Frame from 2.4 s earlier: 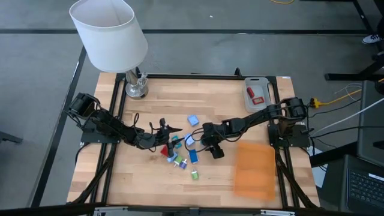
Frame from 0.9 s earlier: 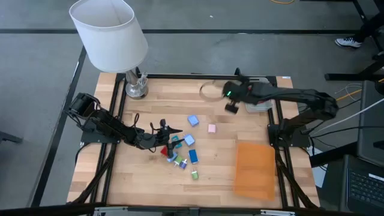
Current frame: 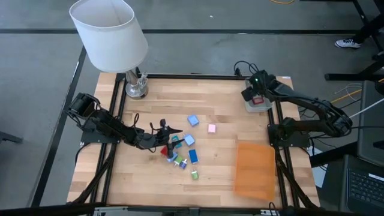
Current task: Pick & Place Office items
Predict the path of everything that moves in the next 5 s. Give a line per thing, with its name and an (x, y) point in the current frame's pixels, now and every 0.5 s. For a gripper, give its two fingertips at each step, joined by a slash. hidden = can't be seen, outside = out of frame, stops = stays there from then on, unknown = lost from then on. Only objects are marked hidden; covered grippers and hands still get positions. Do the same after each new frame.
teal pencil sharpener: (176, 142) (176, 142) (176, 142) (176, 142) (176, 142) (176, 142) (176, 142) (177, 142) (177, 142) (178, 136) (180, 122)
robot's left gripper: (183, 131)/(185, 139) (183, 131)/(185, 139) (183, 131)/(185, 139) (179, 136)/(180, 143) (176, 134)/(173, 141) (173, 128)/(165, 136) (177, 130)/(169, 137) (179, 132)/(171, 139) (178, 135)/(170, 141) (178, 138)/(172, 143) (177, 132)/(174, 136)
robot's right gripper: (249, 87)/(256, 83) (239, 83)/(247, 79) (218, 104)/(222, 98) (209, 121)/(211, 113) (208, 123)/(210, 115) (207, 124)/(208, 116) stops

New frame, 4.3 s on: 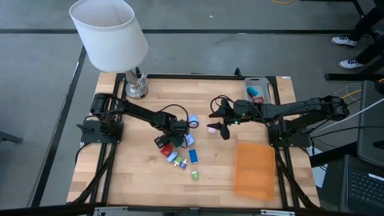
teal pencil sharpener: (177, 142) (179, 128) (181, 114) (185, 106) (189, 102) (193, 98) (195, 95) (195, 94) (194, 92) (217, 77) (241, 80)
robot's left gripper: (178, 136)/(171, 142) (177, 138)/(173, 142) (179, 117)/(177, 122) (186, 92)/(186, 97) (193, 91)/(193, 96) (193, 92)/(193, 97) (192, 90)/(192, 96) (192, 89)/(192, 95) (188, 83)/(190, 92) (173, 92)/(177, 104) (172, 115)/(176, 124)
robot's right gripper: (207, 125)/(208, 117) (207, 126)/(208, 117) (205, 117)/(207, 108) (204, 104)/(207, 96) (200, 102)/(203, 95) (192, 102)/(195, 94) (192, 102)/(195, 95) (194, 97)/(195, 95) (195, 94)/(196, 92) (217, 78)/(219, 76) (243, 83)/(246, 83)

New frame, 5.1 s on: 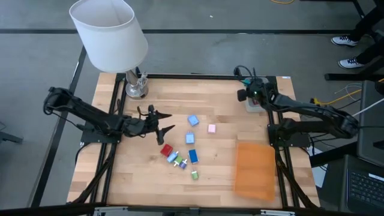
robot's left gripper: (172, 116)/(175, 125) (173, 113)/(176, 123) (173, 114)/(177, 123) (176, 120)/(176, 129) (182, 130)/(181, 139) (186, 144)/(180, 151) (193, 149)/(186, 154) (195, 150)/(187, 154) stops
robot's right gripper: (248, 85)/(251, 85) (251, 87)/(255, 87) (244, 89)/(250, 88) (222, 97)/(227, 93) (220, 101)/(224, 97) (220, 104)/(223, 99) stops

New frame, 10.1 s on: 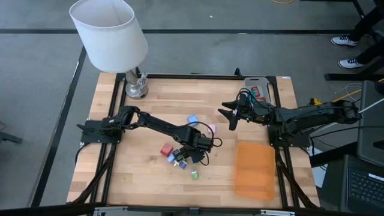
dark blue pencil sharpener: (195, 158) hidden hidden hidden hidden (220, 89) (220, 93) (224, 97) (226, 98) (227, 100) (230, 98)
robot's left gripper: (196, 150)/(190, 154) (195, 148)/(190, 152) (201, 147)/(196, 151) (206, 127)/(203, 132) (211, 87)/(210, 93) (217, 83)/(217, 89) (217, 87)/(218, 92) (219, 89)/(220, 95) (221, 89)/(221, 94) (223, 95)/(223, 100) (223, 95)/(223, 101)
robot's right gripper: (218, 110)/(221, 104) (218, 110)/(221, 104) (218, 110)/(221, 104) (224, 97)/(229, 91) (233, 94)/(238, 89) (228, 97)/(233, 92) (227, 100)/(232, 94) (226, 103)/(230, 96) (226, 103)/(230, 96) (226, 103)/(230, 96) (227, 102)/(228, 100)

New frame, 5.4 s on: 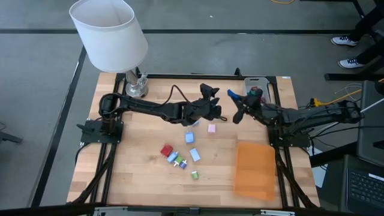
dark blue pencil sharpener: (233, 95) (243, 94) (253, 93) (258, 92) (257, 92) (258, 92) (262, 91) hidden hidden hidden hidden
robot's left gripper: (219, 89)/(219, 98) (216, 104)/(217, 114) (223, 108)/(222, 117) (230, 88)/(230, 97) (216, 85)/(217, 96) (165, 97)/(168, 106) (164, 103)/(166, 111) (165, 105)/(167, 113) (166, 109)/(168, 118) (176, 117)/(177, 126) (177, 125)/(178, 134)
robot's right gripper: (232, 97)/(234, 95) (245, 92)/(247, 91) (255, 93)/(257, 92) (257, 94)/(259, 93) (256, 95)/(258, 94) (257, 92)/(259, 91) (259, 92)/(261, 91) (257, 89)/(263, 88) (247, 89)/(254, 86) (242, 93)/(247, 88) (241, 95)/(245, 89)

